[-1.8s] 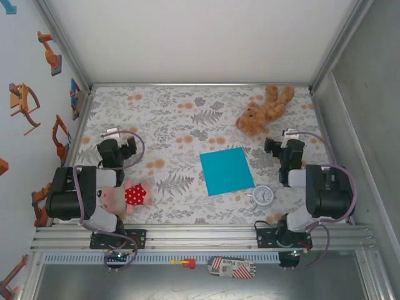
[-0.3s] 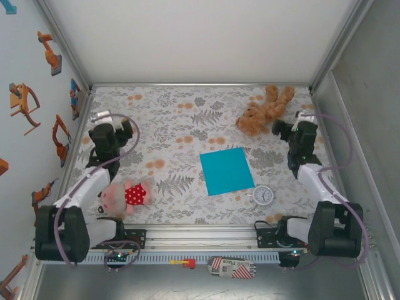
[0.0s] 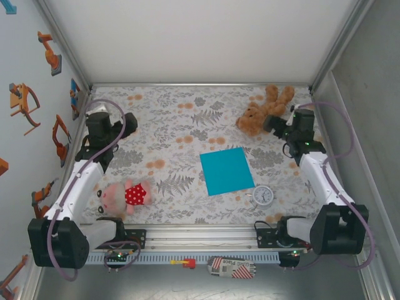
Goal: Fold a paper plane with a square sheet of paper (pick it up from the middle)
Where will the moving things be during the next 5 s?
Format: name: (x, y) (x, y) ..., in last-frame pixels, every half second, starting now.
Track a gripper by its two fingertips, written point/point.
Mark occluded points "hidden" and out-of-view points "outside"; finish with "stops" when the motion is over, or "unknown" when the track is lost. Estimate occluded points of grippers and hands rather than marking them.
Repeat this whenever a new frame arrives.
teal square sheet of paper: (226, 171) (226, 171) (218, 166) (202, 154) (202, 154) (202, 154) (201, 154) (201, 154) (199, 153) (197, 152) (194, 151)
robot's left gripper: (110, 126)/(130, 118) (144, 144)/(160, 134) (149, 147)/(164, 137) (152, 149)/(167, 138) (177, 146)/(192, 138) (183, 150)/(199, 144) (182, 151)/(198, 145) (183, 148)/(198, 142) (185, 151)/(200, 144) (185, 151)/(199, 143) (184, 152)/(194, 148)
robot's right gripper: (268, 120)/(287, 128) (215, 161)/(232, 164) (200, 160)/(217, 164) (187, 141)/(199, 148) (213, 142)/(222, 146) (214, 150)/(221, 153) (215, 153)/(220, 155) (215, 153)/(220, 155) (212, 151)/(217, 153) (203, 148)/(206, 150) (201, 149)/(203, 150)

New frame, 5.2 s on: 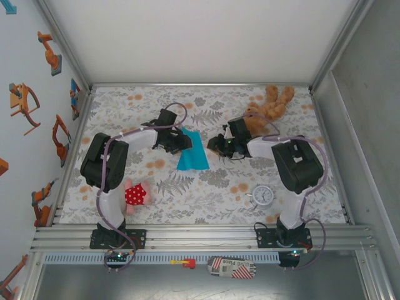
teal square sheet of paper: (193, 150) (190, 128) (192, 121) (194, 122) (194, 123) (207, 133) (199, 145) (197, 153) (200, 157) stops
robot's left gripper: (185, 149)/(191, 147) (185, 125)/(188, 123) (190, 121)/(193, 118) (189, 124)/(191, 122) (186, 127)/(191, 122) (161, 133)/(175, 126) (159, 144)/(173, 135) (162, 152)/(176, 142) (177, 159)/(189, 153) (186, 158)/(195, 154) (190, 159)/(198, 156)
robot's right gripper: (207, 146)/(211, 149) (205, 126)/(212, 132) (198, 122)/(203, 127) (199, 121)/(202, 124) (204, 125)/(204, 125) (217, 123)/(217, 123) (196, 138)/(196, 138) (191, 143)/(191, 144) (197, 157)/(198, 157) (203, 159)/(203, 159) (204, 160)/(204, 160)

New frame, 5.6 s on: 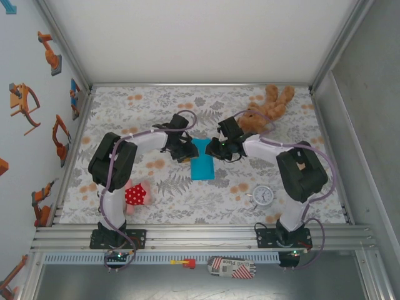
robot's left gripper: (190, 160)/(197, 158) (190, 161)/(197, 160) (190, 162)/(197, 160) (190, 162)/(198, 160) (190, 162)/(198, 160) (190, 162)/(198, 160) (190, 162)/(198, 160) (190, 161)/(199, 160) (190, 150)/(198, 149) (202, 154)/(203, 154) (203, 161)/(204, 161)
robot's right gripper: (207, 153)/(210, 154) (220, 154)/(228, 158) (222, 153)/(229, 157) (219, 152)/(226, 156) (218, 153)/(224, 156) (212, 157)/(214, 158) (206, 157)/(207, 158) stops

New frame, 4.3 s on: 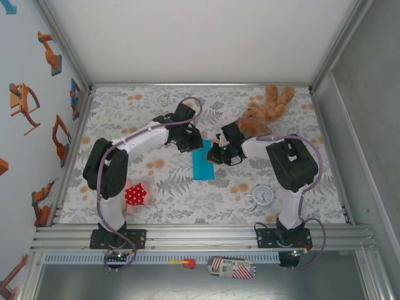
robot's left gripper: (199, 148)/(202, 147) (203, 159)/(204, 159) (202, 161)/(202, 161) (188, 161)/(188, 161) (199, 154)/(200, 154) (189, 155)/(189, 155) (194, 149)/(194, 149) (190, 150)/(191, 149) (188, 142)/(188, 142) (195, 145)/(196, 145) (184, 138)/(184, 137)

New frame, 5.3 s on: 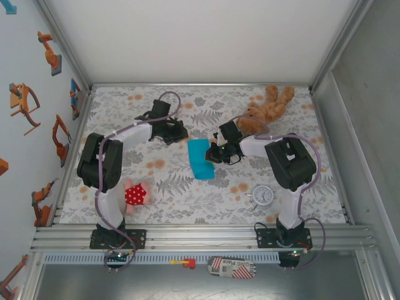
robot's left gripper: (188, 137)/(188, 137) (200, 161)/(200, 161) (196, 166)/(196, 166) (190, 162)/(191, 162) (200, 170)/(200, 170) (187, 172)/(187, 172) (200, 173)/(200, 173) (187, 183)/(187, 183) (191, 157)/(198, 156) (198, 151)/(205, 148) (200, 152)/(206, 149)
robot's right gripper: (207, 162)/(207, 162) (207, 162)/(207, 162) (207, 162)/(207, 162) (207, 162)/(207, 162) (207, 162)/(207, 162) (207, 162)/(207, 162) (207, 162)/(207, 162) (207, 160)/(207, 160) (211, 145)/(215, 147) (223, 155)/(231, 159) (222, 156)/(229, 161)

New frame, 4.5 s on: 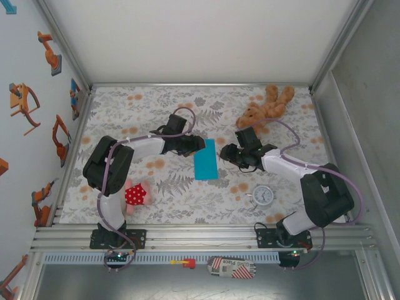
robot's right gripper: (223, 155)/(231, 159) (222, 156)/(229, 161) (217, 162)/(224, 167) (214, 170)/(220, 174) (213, 173)/(219, 177) (211, 174)/(218, 177) (210, 172)/(216, 175) (209, 168)/(215, 171) (212, 171)/(218, 174) (212, 172)/(217, 175) (214, 175)/(219, 178)

